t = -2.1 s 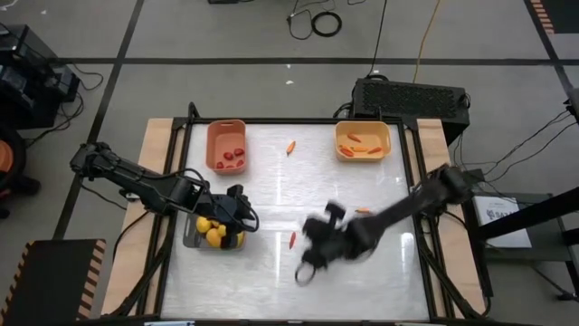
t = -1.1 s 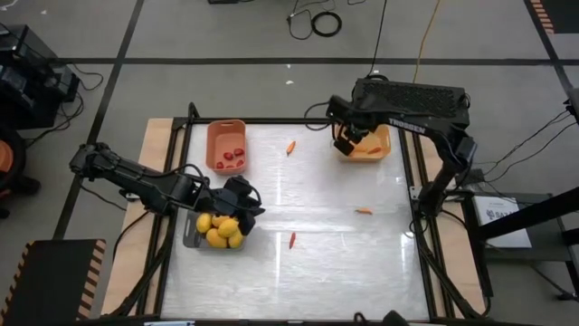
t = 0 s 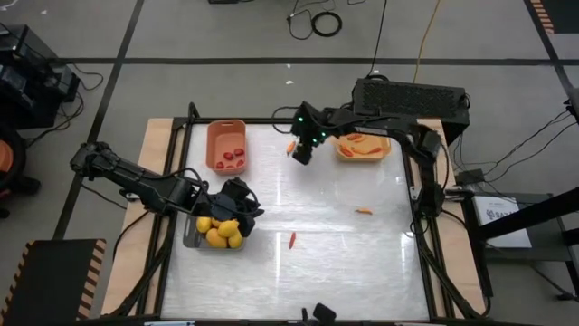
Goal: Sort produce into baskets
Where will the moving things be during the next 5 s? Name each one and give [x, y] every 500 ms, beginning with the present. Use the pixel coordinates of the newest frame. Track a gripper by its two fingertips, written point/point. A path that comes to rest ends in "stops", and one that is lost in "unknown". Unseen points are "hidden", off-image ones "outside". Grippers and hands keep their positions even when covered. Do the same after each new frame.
robot's right gripper: [298, 150]/[302, 143] [288, 148]/[294, 143] [292, 151]/[298, 147] [306, 164]/[311, 159] [310, 194]/[313, 186] [316, 204]/[320, 196] [312, 204]/[316, 199] [320, 192]/[320, 191] [353, 143]/[353, 142] [365, 141]/[368, 139] [363, 146]/[370, 140]

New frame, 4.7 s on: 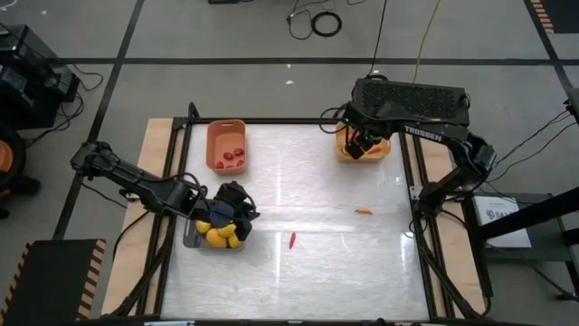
red chili pepper: [292, 240] [292, 240] [292, 240] [292, 240] hidden hidden hidden [311, 246] [310, 247] hidden hidden
robot's left gripper: [256, 208]/[260, 215] [256, 208]/[260, 215] [256, 207]/[259, 214] [258, 201]/[260, 209] [257, 206]/[259, 214] [257, 205]/[259, 213] [257, 203]/[259, 211] [259, 206]/[261, 214] [260, 217]/[260, 226] stops
robot's right gripper: [366, 143]/[371, 139] [356, 156]/[362, 150] [324, 193]/[328, 185] [299, 241]/[295, 232] [290, 248]/[284, 240] [296, 240]/[292, 235] [302, 231]/[303, 228] [311, 242]/[321, 238] [309, 241]/[320, 240] [309, 244]/[316, 244] [313, 231]/[314, 231]

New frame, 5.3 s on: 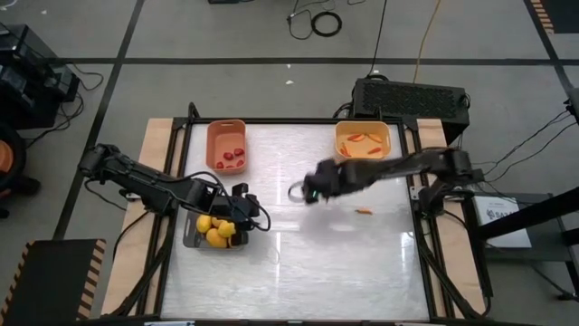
orange chili pepper: [364, 211] [364, 211] [364, 211] hidden hidden hidden hidden hidden hidden hidden [367, 148]
robot's left gripper: [259, 215]/[259, 224] [264, 208]/[266, 215] [266, 202]/[270, 208] [269, 201]/[273, 208] [270, 201]/[273, 208] [270, 198]/[274, 205] [273, 199]/[276, 206] [273, 199]/[276, 206] [272, 204]/[274, 211] [242, 182]/[245, 190] [229, 179]/[231, 187]
robot's right gripper: [324, 192]/[325, 192] [359, 131]/[360, 131] [369, 124]/[372, 123] [362, 141]/[369, 137] [363, 198]/[366, 190] [367, 212]/[371, 203] [367, 217]/[369, 205] [365, 210]/[365, 208] [350, 192]/[350, 192] [354, 152]/[354, 152] [357, 137]/[360, 135]

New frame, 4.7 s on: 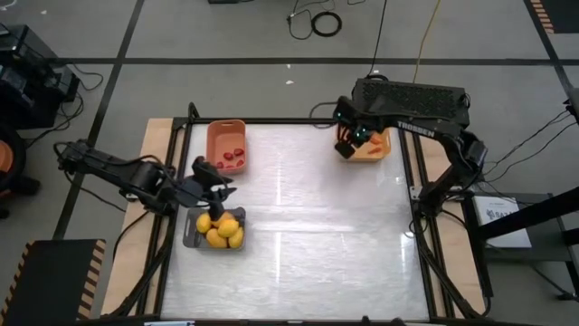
robot's left gripper: [234, 181]/[238, 189] [228, 183]/[231, 191] [231, 193]/[231, 200] [225, 191]/[224, 199] [227, 192]/[227, 198] [229, 194]/[228, 200] [229, 188]/[229, 195] stops
robot's right gripper: [355, 143]/[356, 142] [359, 135]/[363, 132] [333, 145]/[337, 141] [330, 182]/[332, 178] [347, 180]/[347, 180] [349, 185]/[349, 185] [349, 188]/[349, 188] [351, 182]/[351, 182] stops

